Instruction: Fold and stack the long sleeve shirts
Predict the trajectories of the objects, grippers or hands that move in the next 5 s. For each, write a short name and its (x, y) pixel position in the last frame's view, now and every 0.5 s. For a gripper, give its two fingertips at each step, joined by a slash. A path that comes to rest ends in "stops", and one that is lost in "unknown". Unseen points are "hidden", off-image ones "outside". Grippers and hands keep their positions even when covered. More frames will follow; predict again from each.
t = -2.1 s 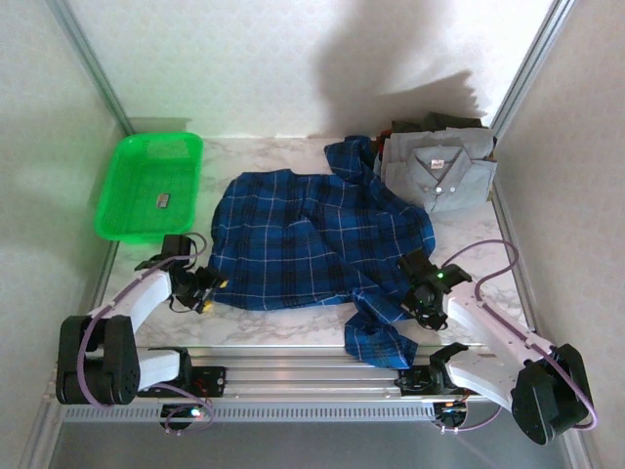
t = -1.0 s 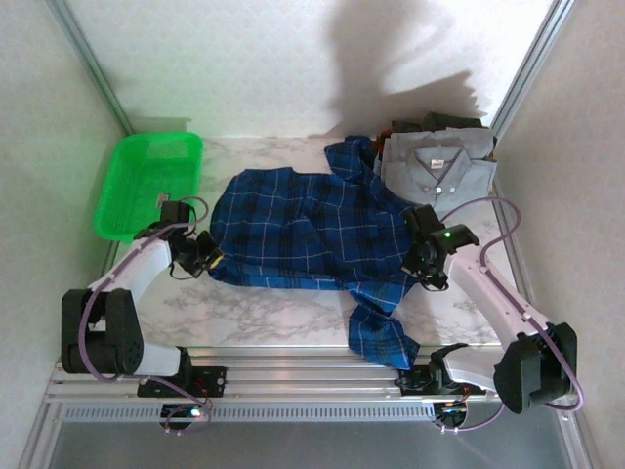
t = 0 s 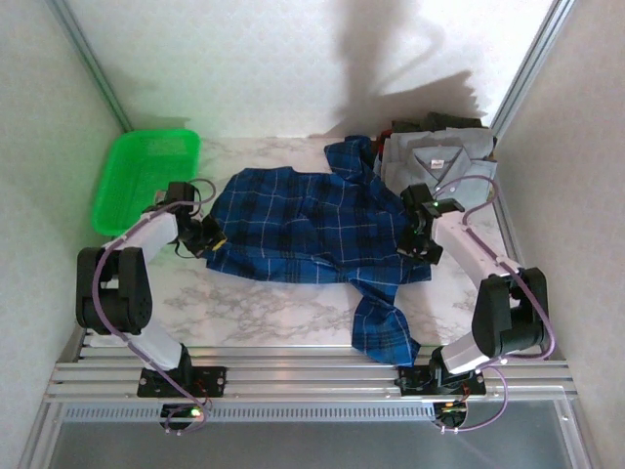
blue plaid shirt: (325, 234) (324, 234) (324, 233) (323, 233) (323, 228) (320, 223) (320, 221) (320, 222) (320, 223) (320, 226) (320, 230)
robot's left gripper: (221, 242)/(222, 242) (221, 236)/(222, 236) (208, 223)/(232, 201) (285, 239)/(295, 233) (269, 245)/(280, 240) (263, 245)/(274, 240) (258, 247)/(273, 240) (237, 234)/(264, 218) (218, 259)/(242, 239) (211, 264)/(236, 245) (223, 234)/(249, 214)
robot's right gripper: (415, 258)/(415, 258) (414, 252)/(414, 252) (406, 235)/(428, 243) (376, 309)/(400, 312) (383, 315)/(385, 315) (371, 237)/(371, 237) (350, 190)/(359, 195) (395, 230)/(416, 244) (396, 282)/(408, 292) (418, 291)/(418, 291) (409, 264)/(429, 278)

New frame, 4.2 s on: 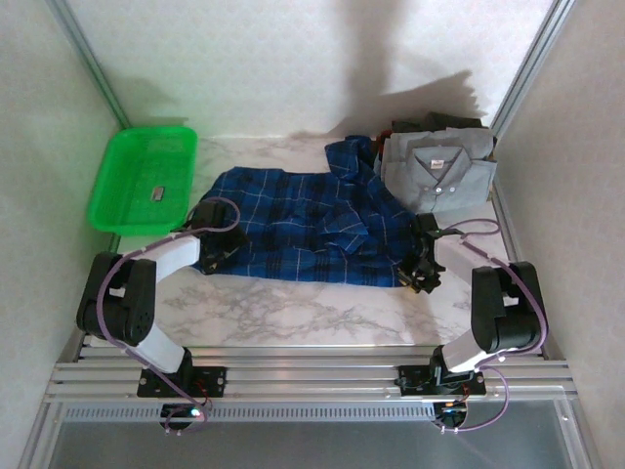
robot's left gripper: (215, 260)/(240, 241) (210, 266)/(236, 247) (238, 211)/(264, 193) (240, 205)/(267, 189) (231, 211)/(258, 194) (256, 227)/(284, 213) (286, 231)/(313, 218) (295, 221)/(323, 210) (294, 220)/(321, 209) (288, 232)/(315, 221) (276, 264)/(303, 251)
robot's right gripper: (407, 284)/(410, 286) (419, 300)/(426, 306) (369, 247)/(393, 249) (332, 250)/(348, 236) (343, 230)/(347, 227) (361, 201)/(366, 199) (361, 208)/(377, 207) (378, 264)/(393, 272) (365, 247)/(377, 255) (370, 241)/(374, 243) (374, 214)/(374, 214)

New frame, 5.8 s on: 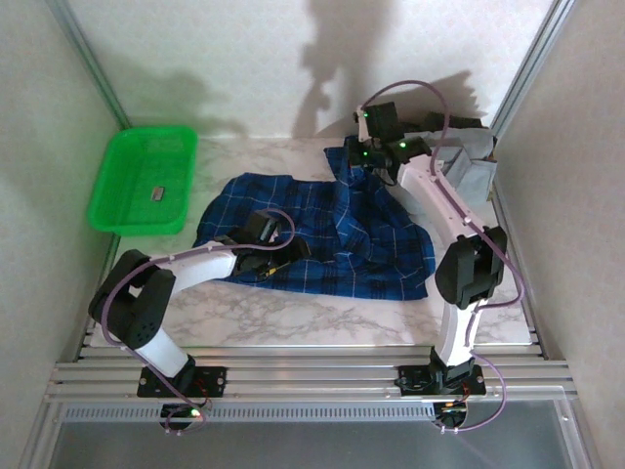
robot's left gripper: (277, 266)/(304, 253) (278, 268)/(305, 254) (295, 246)/(319, 229) (317, 215)/(330, 204) (329, 191)/(331, 189) (315, 174)/(327, 162) (312, 176)/(329, 161) (320, 188)/(333, 177) (331, 184)/(334, 181) (347, 175)/(348, 175) (347, 202)/(348, 202)
robot's right gripper: (355, 151)/(355, 151) (332, 136)/(332, 136) (302, 164)/(302, 164) (306, 157)/(315, 151) (356, 201)/(372, 198) (366, 248)/(376, 250) (368, 264)/(379, 267) (368, 265)/(379, 268) (368, 265)/(379, 268) (378, 264)/(388, 268) (392, 261)/(402, 266)

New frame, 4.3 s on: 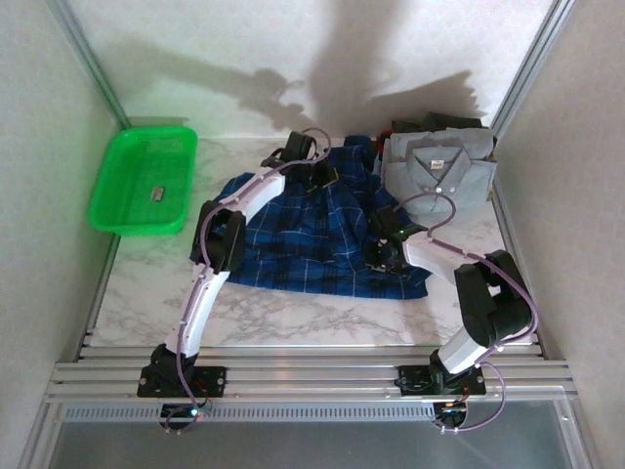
robot's left gripper: (337, 179)/(338, 179) (347, 171)/(349, 171) (342, 240)/(344, 241) (296, 292)/(306, 294) (285, 257)/(309, 247) (304, 242)/(324, 225) (312, 251)/(330, 236) (311, 233)/(327, 229) (318, 242)/(329, 242) (320, 241)/(327, 241) (325, 244)/(326, 244)
robot's right gripper: (371, 264)/(381, 267) (385, 262)/(395, 267) (402, 260)/(412, 267) (394, 252)/(404, 259) (350, 220)/(359, 222) (356, 285)/(362, 286) stops

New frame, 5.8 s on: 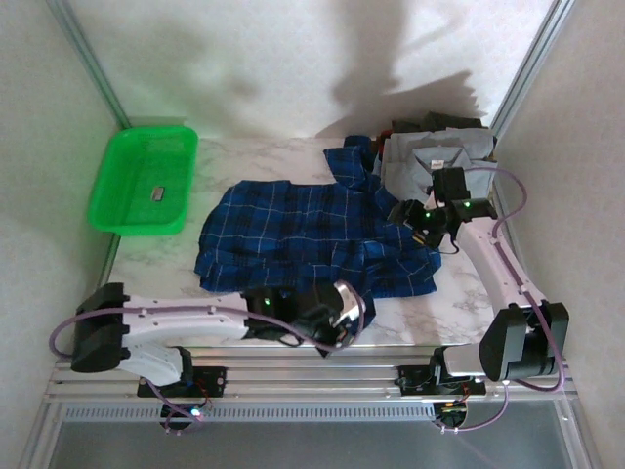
robot's left gripper: (348, 336)/(349, 337) (353, 348)/(353, 349) (352, 340)/(353, 340) (342, 283)/(342, 284) (304, 323)/(317, 331) (321, 319)/(351, 309) (324, 331)/(346, 317) (324, 318)/(340, 308) (321, 312)/(321, 312) (314, 301)/(326, 298) (314, 312)/(334, 309)
robot's right gripper: (394, 221)/(414, 235) (363, 281)/(378, 288) (362, 287)/(366, 290) (360, 212)/(360, 212) (364, 256)/(367, 259) (369, 255)/(389, 266) (378, 259)/(404, 270) (374, 269)/(401, 280) stops

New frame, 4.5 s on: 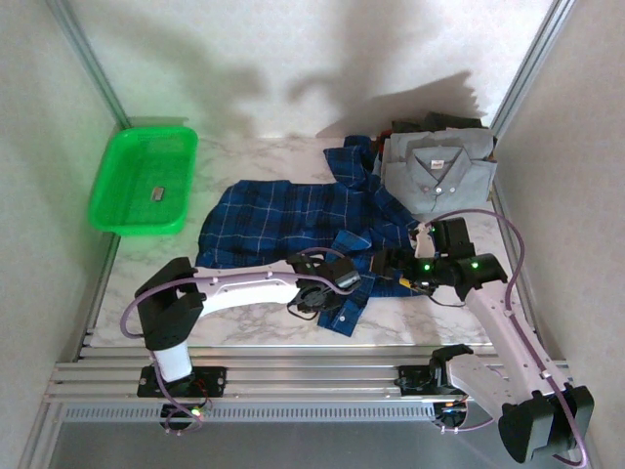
robot's left gripper: (314, 301)/(326, 298) (314, 312)/(334, 310) (331, 313)/(331, 313) (301, 290)/(301, 290) (266, 285)/(266, 286) (240, 274)/(241, 274) (240, 269)/(240, 269) (239, 259)/(239, 259) (259, 251)/(260, 251) (244, 254)/(245, 254) (234, 257)/(234, 257)
robot's right gripper: (373, 268)/(400, 280) (373, 270)/(400, 282) (375, 267)/(402, 279) (378, 260)/(408, 272) (379, 255)/(410, 267) (375, 255)/(405, 266) (387, 255)/(410, 263) (401, 269)/(414, 275) (407, 272)/(420, 278) (417, 273)/(430, 280) (425, 273)/(436, 280)

